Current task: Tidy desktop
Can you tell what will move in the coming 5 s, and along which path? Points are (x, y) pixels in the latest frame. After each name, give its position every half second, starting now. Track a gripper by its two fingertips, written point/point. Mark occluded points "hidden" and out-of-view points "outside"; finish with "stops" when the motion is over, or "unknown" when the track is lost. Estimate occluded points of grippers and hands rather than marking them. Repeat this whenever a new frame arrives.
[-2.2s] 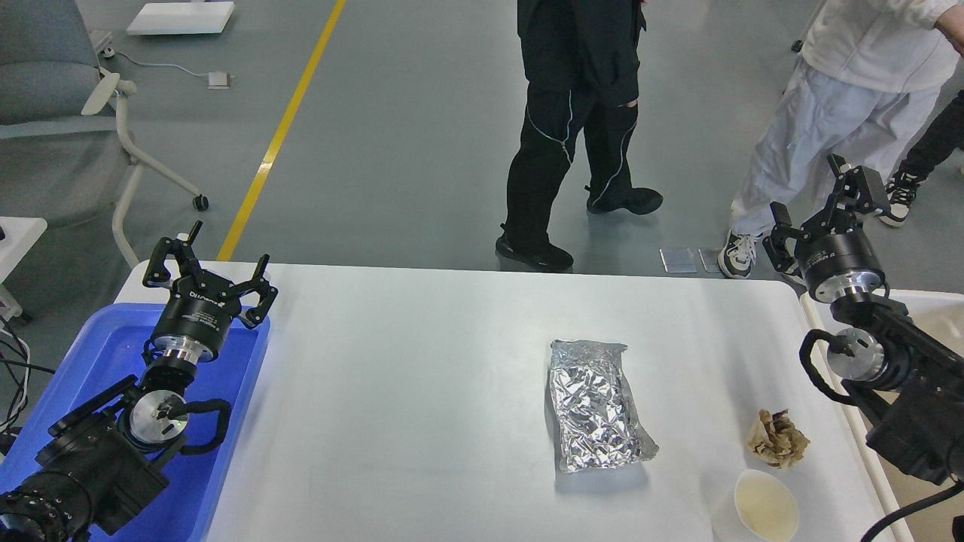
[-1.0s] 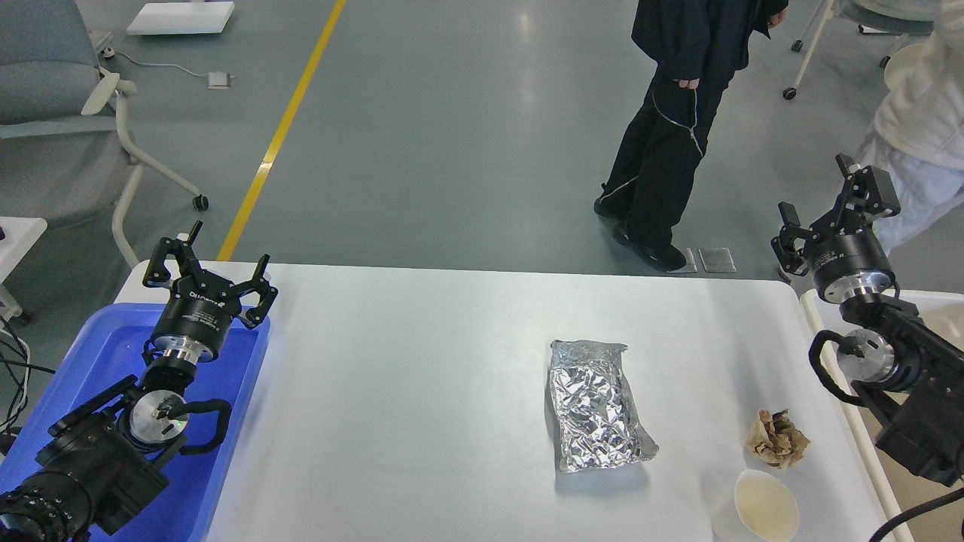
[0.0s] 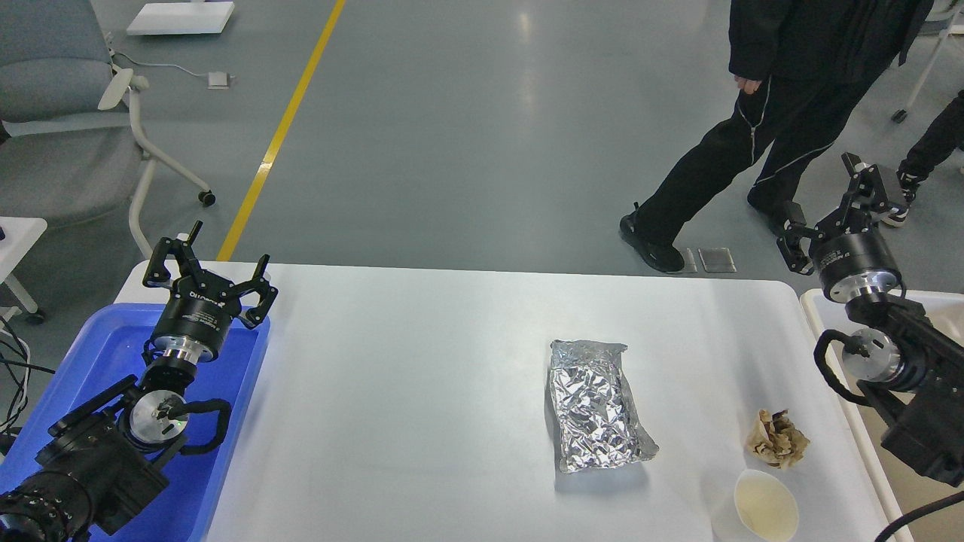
robot's right gripper: (857, 152)/(803, 195) (859, 153)/(805, 196) (872, 150)/(820, 195) (908, 112)/(884, 167) (918, 131)/(923, 182) (829, 230)/(869, 252) (774, 353)/(816, 345) (773, 438)/(814, 420) (758, 474)/(796, 453) (750, 490)/(786, 471) (756, 487)/(764, 484)

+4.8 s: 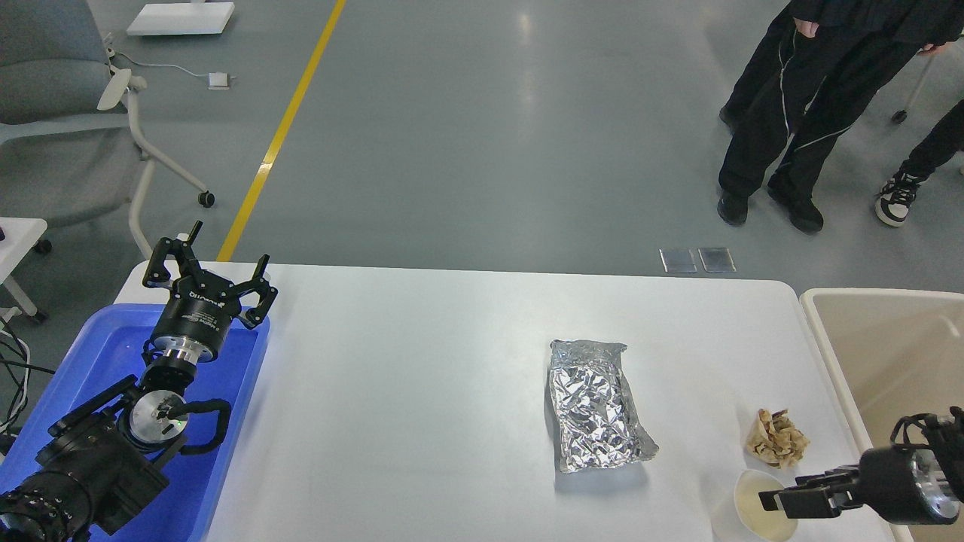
white paper cup: (758, 510) (764, 510) (764, 492) (765, 407) (790, 281) (849, 199) (955, 208) hidden hidden (941, 410) hidden
robot's right gripper: (749, 490)/(776, 477) (762, 488)/(762, 488) (761, 476)/(761, 476) (765, 388)/(765, 388) (795, 269)/(795, 269) (866, 184)/(866, 184) outside outside outside outside (962, 377)/outside

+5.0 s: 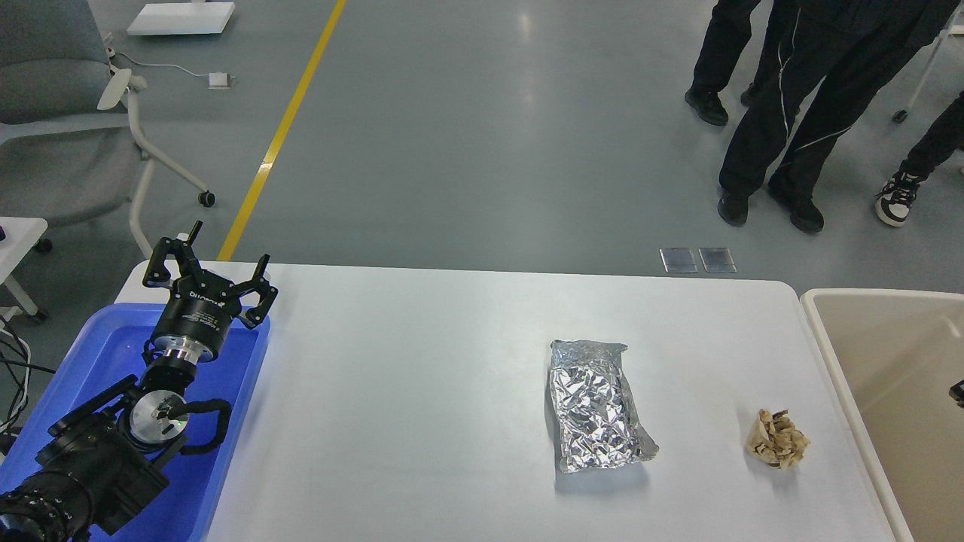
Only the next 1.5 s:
robot's right gripper: (962, 378)/outside outside outside outside/(953, 100)

